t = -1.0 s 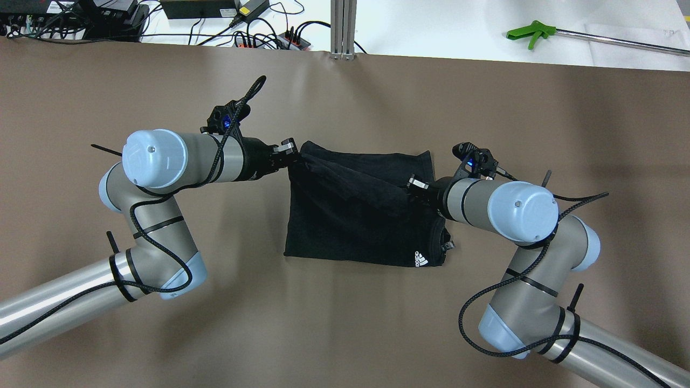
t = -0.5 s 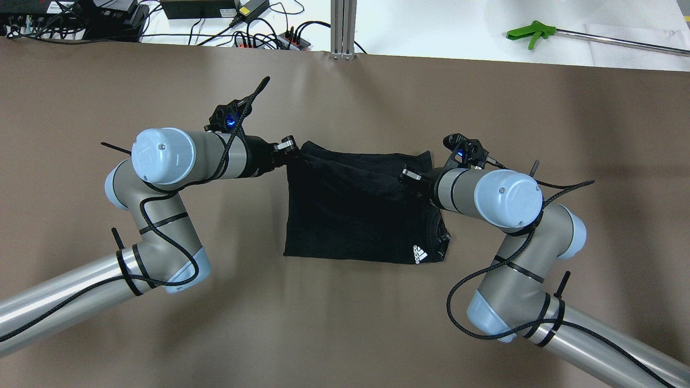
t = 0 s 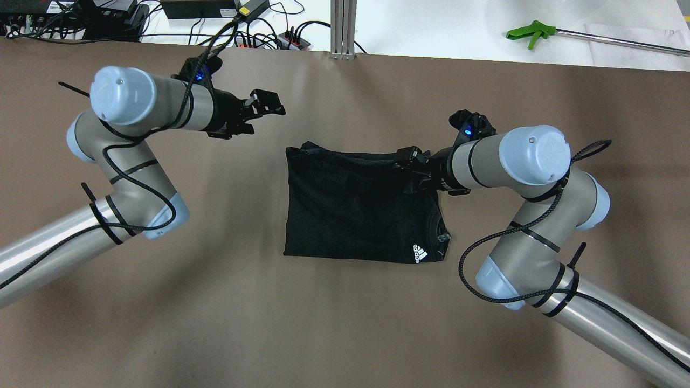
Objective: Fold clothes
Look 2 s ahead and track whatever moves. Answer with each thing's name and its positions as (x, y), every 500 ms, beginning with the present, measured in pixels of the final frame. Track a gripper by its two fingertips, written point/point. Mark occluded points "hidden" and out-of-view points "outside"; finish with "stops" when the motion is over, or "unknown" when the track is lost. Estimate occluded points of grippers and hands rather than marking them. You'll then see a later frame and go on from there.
robot's left gripper: (257, 130)/(285, 113) (216, 99)/(245, 81) (195, 96)/(224, 80) (192, 98)/(221, 82) (186, 89)/(214, 72)
robot's right gripper: (397, 167)/(428, 184) (358, 202)/(394, 218) (362, 209)/(397, 218) (384, 150)/(417, 154) (434, 109)/(469, 108)

